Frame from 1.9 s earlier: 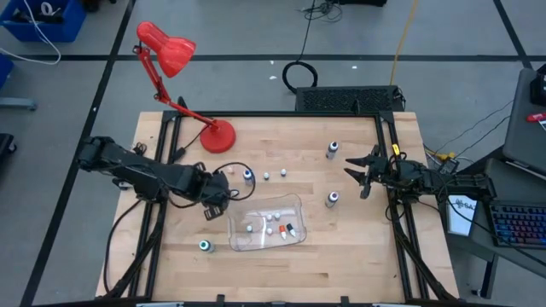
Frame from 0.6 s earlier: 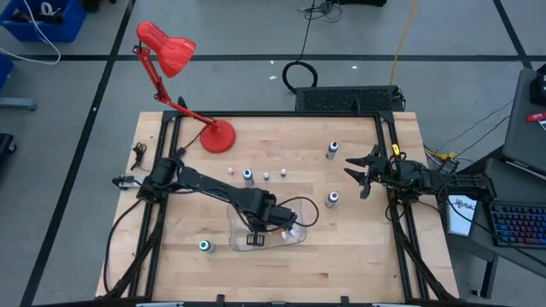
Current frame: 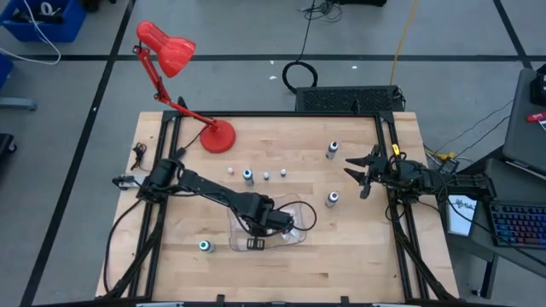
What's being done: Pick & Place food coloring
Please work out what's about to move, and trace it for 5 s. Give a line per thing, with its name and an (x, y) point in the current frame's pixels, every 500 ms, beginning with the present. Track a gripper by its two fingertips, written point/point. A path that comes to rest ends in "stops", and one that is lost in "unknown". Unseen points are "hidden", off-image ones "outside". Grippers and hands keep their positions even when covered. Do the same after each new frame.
robot's left gripper: (260, 224)/(260, 228) (260, 220)/(260, 231) (258, 202)/(258, 217) (222, 168)/(230, 179) (232, 180)/(238, 191) (227, 176)/(233, 188) (232, 187)/(237, 199) (236, 198)/(239, 210) (231, 184)/(236, 196) stops

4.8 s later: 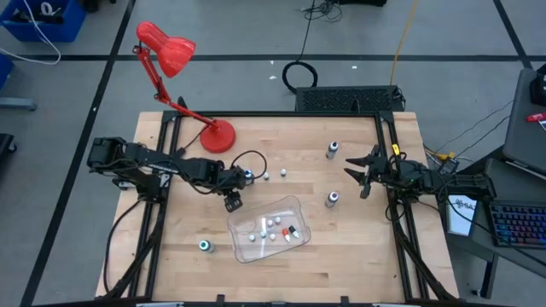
robot's left gripper: (233, 184)/(239, 195) (233, 186)/(238, 197) (234, 186)/(239, 197) (234, 185)/(239, 197) (234, 189)/(236, 194) (234, 190)/(236, 193) (236, 188)/(238, 195) (237, 187)/(240, 194) (237, 189)/(239, 193) (237, 187)/(238, 189) (254, 200)/(254, 203)

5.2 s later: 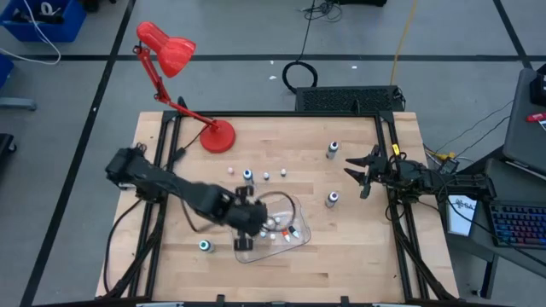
robot's left gripper: (260, 218)/(260, 222) (259, 224)/(259, 227) (259, 224)/(259, 227) (261, 223)/(261, 228) (262, 218)/(263, 229) (243, 185)/(247, 195) (228, 165)/(234, 173) stops

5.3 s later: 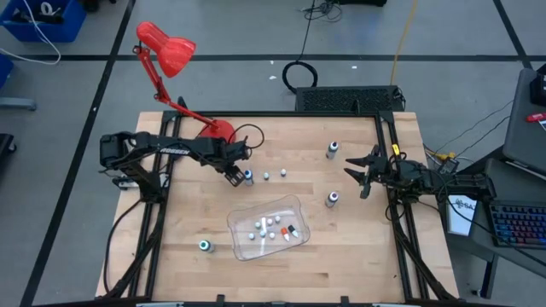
robot's left gripper: (227, 165)/(233, 172) (230, 169)/(232, 172) (230, 170)/(232, 172) (238, 177)/(240, 179) (267, 215)/(267, 218) (274, 221)/(274, 224) (278, 222)/(278, 225) (278, 228)/(279, 231) (279, 228)/(279, 232) (279, 224)/(280, 236) (273, 176)/(276, 186)

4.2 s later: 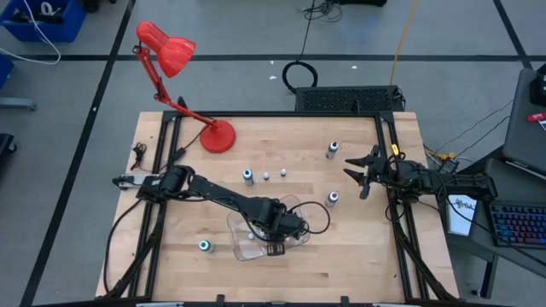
robot's left gripper: (278, 226)/(279, 235) (279, 212)/(281, 223) (272, 165)/(275, 175) (265, 165)/(270, 173) (264, 167)/(269, 174) (264, 170)/(269, 177) (264, 170)/(268, 176) (267, 173)/(268, 176) (265, 197)/(265, 200) (243, 228)/(245, 231) (242, 229)/(243, 231)

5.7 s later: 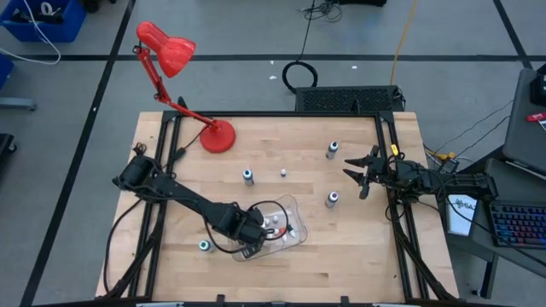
robot's left gripper: (249, 230)/(250, 233) (249, 229)/(251, 233) (253, 229)/(254, 232) (254, 228)/(256, 232) (256, 228)/(258, 234) (259, 230)/(262, 236) (268, 203)/(271, 210) (278, 166)/(281, 171) (285, 175)/(287, 180) stops

